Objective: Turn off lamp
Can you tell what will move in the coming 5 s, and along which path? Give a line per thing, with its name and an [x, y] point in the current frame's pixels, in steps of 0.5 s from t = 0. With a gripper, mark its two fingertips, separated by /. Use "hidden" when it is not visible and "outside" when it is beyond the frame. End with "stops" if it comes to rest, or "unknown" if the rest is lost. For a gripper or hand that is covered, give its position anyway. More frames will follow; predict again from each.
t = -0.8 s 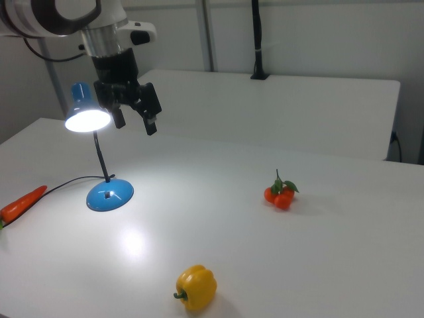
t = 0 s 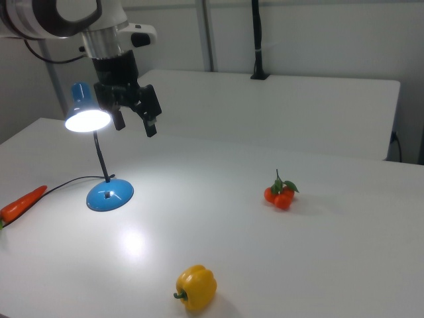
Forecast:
gripper: [151, 135]/[123, 129] [149, 138]/[126, 133] [139, 142]/[138, 142] [131, 146]/[131, 146] [121, 161]/[121, 161] [113, 176]/[113, 176] [114, 194]/[114, 194] [115, 199]/[114, 199] [108, 196]/[107, 196] [111, 191]/[111, 191] [109, 193]/[109, 193]

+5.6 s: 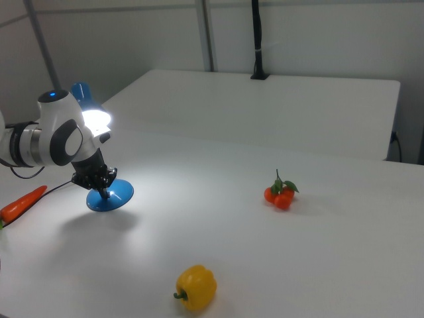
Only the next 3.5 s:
gripper: [106, 195]/[105, 195] [106, 197]/[106, 197] [107, 197]/[107, 197] [108, 198]/[108, 198] [111, 204]/[111, 205] [126, 206]/[126, 206] [141, 187]/[141, 187] [142, 157]/[142, 157]

